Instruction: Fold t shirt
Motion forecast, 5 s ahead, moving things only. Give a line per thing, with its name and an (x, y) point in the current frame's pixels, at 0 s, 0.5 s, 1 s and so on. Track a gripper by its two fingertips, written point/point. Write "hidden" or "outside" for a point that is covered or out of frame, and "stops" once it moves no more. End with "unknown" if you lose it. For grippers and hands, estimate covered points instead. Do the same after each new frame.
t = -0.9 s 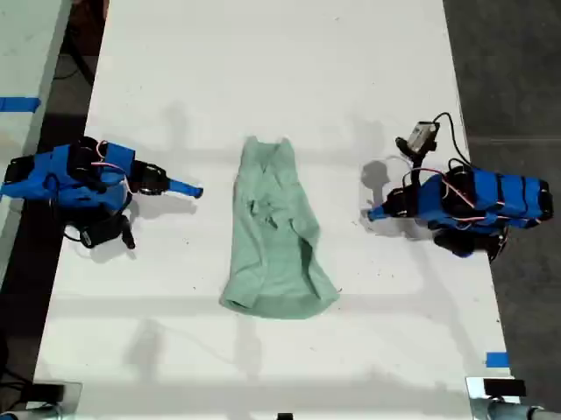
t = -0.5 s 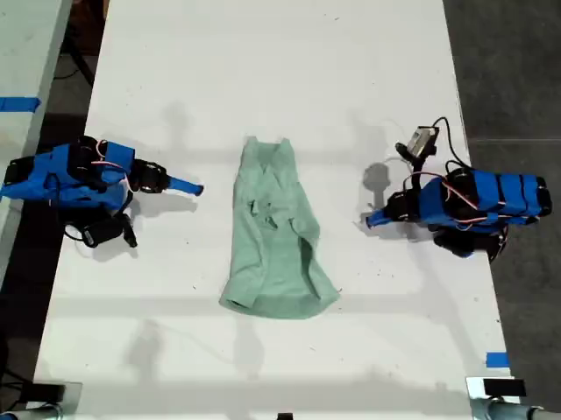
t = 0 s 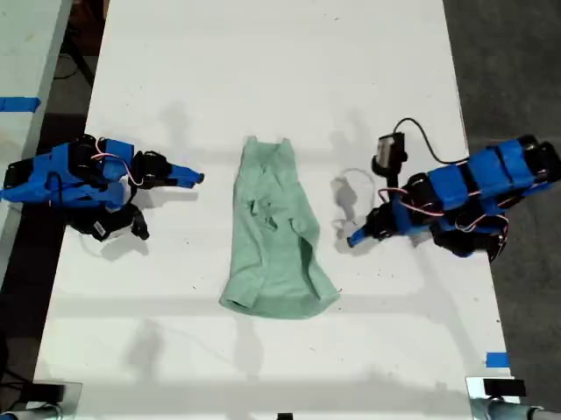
green t-shirt: (275, 238) (274, 238) (273, 239) (269, 242) (266, 246) (262, 257) (263, 263) (262, 265) (264, 269) (269, 275) (266, 262)
robot's left gripper: (198, 186)/(201, 183) (196, 195)/(196, 195) (196, 208)/(196, 208) (198, 215)/(199, 212) (223, 253)/(233, 255) (239, 302)/(249, 306) (230, 290)/(239, 293) (207, 285)/(221, 291) (223, 302)/(225, 303) (235, 318)/(236, 318) (241, 283)/(242, 283)
robot's right gripper: (376, 238)/(356, 240) (326, 256)/(306, 261) (325, 256)/(306, 262) (325, 259)/(304, 265) (323, 262)/(300, 269) (305, 285)/(285, 295) (331, 278)/(310, 285) (299, 299)/(279, 309) (303, 312)/(284, 321) (314, 321)/(312, 321) (297, 287)/(297, 288)

